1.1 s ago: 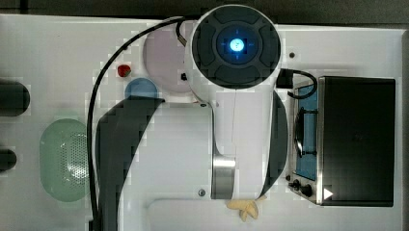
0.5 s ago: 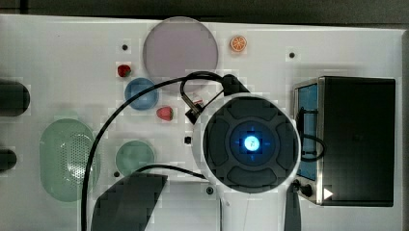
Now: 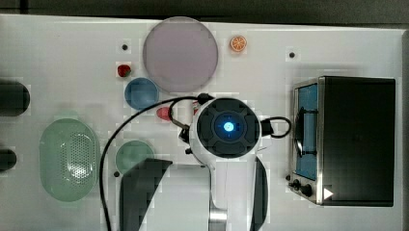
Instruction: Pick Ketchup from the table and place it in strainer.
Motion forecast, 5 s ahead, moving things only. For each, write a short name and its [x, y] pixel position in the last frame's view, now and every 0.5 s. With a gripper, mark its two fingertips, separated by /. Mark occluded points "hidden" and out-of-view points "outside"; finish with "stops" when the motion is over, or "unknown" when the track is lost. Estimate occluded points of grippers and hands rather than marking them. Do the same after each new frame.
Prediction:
red ketchup bottle: [203, 126] [203, 126] [203, 126] [202, 126] [200, 125] [201, 124] [202, 120] [158, 129] [135, 134] [100, 143] [68, 151]
gripper: [229, 160]/[195, 143] [225, 150]/[192, 150] [221, 140]/[192, 143] [219, 135]/[192, 139] [213, 137]/[191, 141] [211, 132]/[194, 135] [216, 128]/[194, 133] [180, 116]/[153, 122] [112, 144]/[86, 148] [57, 166]/[32, 168] [73, 171]/[44, 171]

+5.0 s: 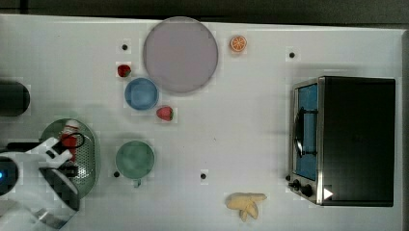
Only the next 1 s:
gripper: [70, 170]/[43, 171] [83, 161]/[51, 160] [104, 108]/[66, 96]

